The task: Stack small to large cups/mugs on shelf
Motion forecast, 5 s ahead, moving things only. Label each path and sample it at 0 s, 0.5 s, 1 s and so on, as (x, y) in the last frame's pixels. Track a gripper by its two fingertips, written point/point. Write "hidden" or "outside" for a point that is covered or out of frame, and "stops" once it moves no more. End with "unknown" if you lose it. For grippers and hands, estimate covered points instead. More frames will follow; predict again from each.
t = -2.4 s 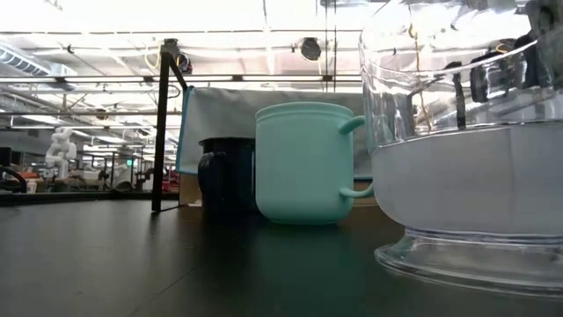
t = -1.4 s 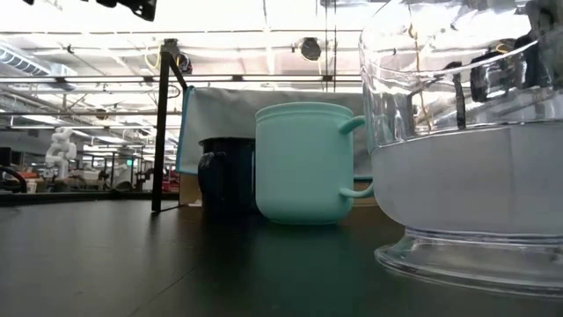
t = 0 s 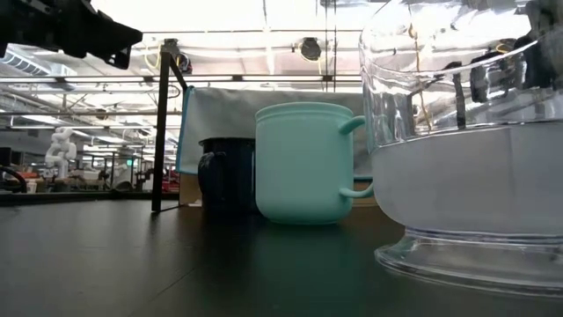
left gripper: (142, 34)/(139, 40) (135, 54)/(133, 60) (130, 76)/(128, 82) (129, 79)/(127, 85) (129, 81)/(127, 87) (129, 83)/(127, 89) (129, 83)/(127, 89) (129, 83)/(127, 89) (129, 84)/(127, 90) stops
right gripper: (475, 75)/(486, 81) (475, 75)/(486, 81) (474, 74)/(485, 80) (453, 70)/(472, 69) (441, 38)/(466, 35) (429, 20)/(458, 16) (412, 21)/(445, 13) (394, 22)/(432, 10) (381, 35)/(425, 21) (372, 57)/(422, 42) (357, 88)/(410, 79)

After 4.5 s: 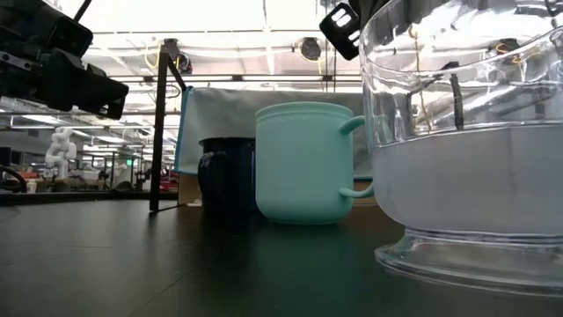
mint green mug: (309, 164) (309, 164) (309, 164) (309, 164) (309, 164) (300, 152) (292, 125) (320, 90) (338, 105) (336, 115) (333, 126)
right gripper: (372, 57)/(422, 42) (357, 88)/(410, 79) (349, 101)/(396, 100) (341, 109)/(381, 116) (334, 117)/(367, 133) (329, 126)/(349, 138) (326, 119)/(333, 125) (353, 84)/(361, 89) (365, 98)/(373, 101) (359, 103)/(366, 107) (350, 110)/(357, 114)

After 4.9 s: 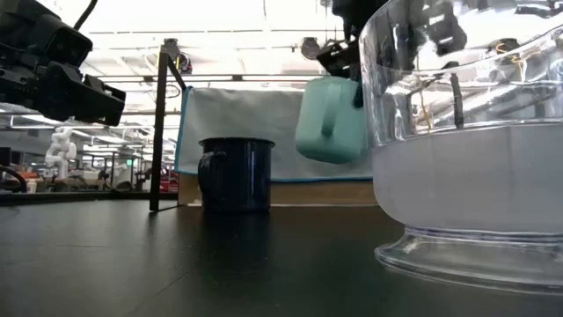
mint green mug: (333, 120) (333, 151) (331, 158) (332, 172) stops
left gripper: (126, 93)/(124, 100) (126, 94)/(124, 100) (125, 98)/(123, 104) (126, 95)/(124, 101) (126, 93)/(124, 100) (126, 93)/(124, 100) (125, 95)/(124, 101) (125, 97)/(123, 103) (125, 98)/(124, 105) (125, 99)/(126, 109) (126, 100)/(128, 113)
right gripper: (351, 104)/(357, 107) (348, 135)/(355, 138) (347, 143)/(354, 145) (347, 156)/(354, 158) (340, 156)/(347, 158) (339, 152)/(352, 158) (357, 117)/(375, 121) (376, 81)/(398, 83) (397, 63)/(422, 63) (422, 70)/(449, 72) (447, 77)/(475, 81)

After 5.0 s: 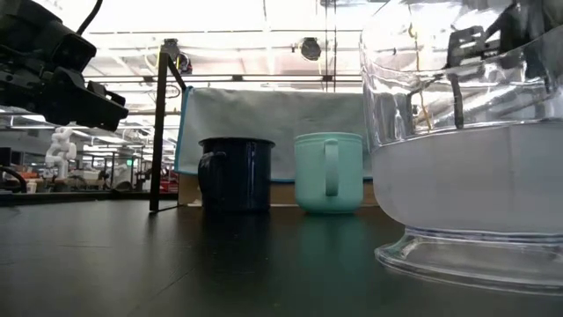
right gripper: (447, 77)/(475, 81) (482, 88)/(505, 92) (482, 88)/(505, 92) (485, 83)/(508, 87) (491, 67)/(516, 70) (488, 42)/(520, 42) outside outside outside outside (396, 36)/(433, 17)

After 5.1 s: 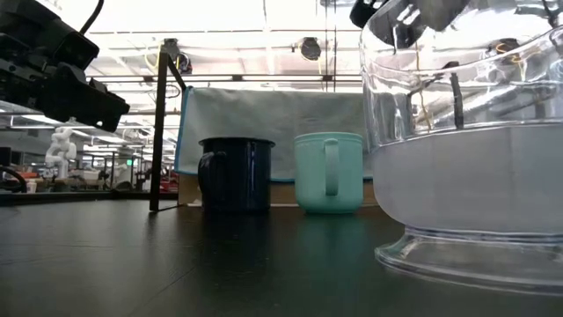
clear footed mug: (486, 143) (486, 143) (486, 143) (486, 143) (491, 146) (495, 144) (497, 131) (506, 103) (494, 78) (475, 54) (457, 29)
right gripper: (396, 46)/(435, 29) (396, 37)/(422, 18) (398, 69)/(427, 44) (399, 79)/(427, 53) (408, 79)/(436, 55) (408, 98)/(453, 61) (423, 115)/(470, 82) (439, 111)/(464, 96) (439, 92)/(456, 84) (435, 69)/(448, 66) (431, 47)/(440, 48)

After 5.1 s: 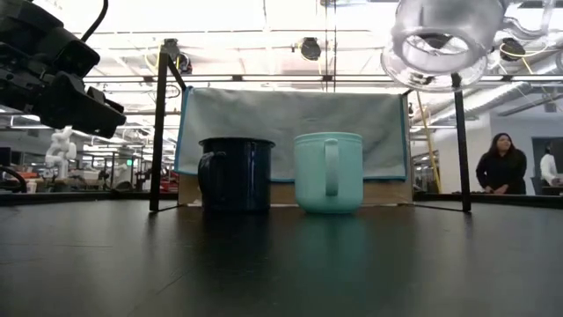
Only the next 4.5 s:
clear footed mug: (453, 25) (457, 69) (447, 86) (436, 100) (415, 50) (416, 91) (422, 131) (420, 153) (418, 162) (417, 164)
right gripper: (430, 42)/(439, 44) (435, 70)/(444, 73) (428, 79)/(436, 85) (423, 90)/(434, 97) (400, 46)/(411, 50) (397, 82)/(403, 86) (402, 116)/(407, 120) (403, 135)/(408, 138) (402, 142)/(407, 145) (401, 144)/(407, 146)

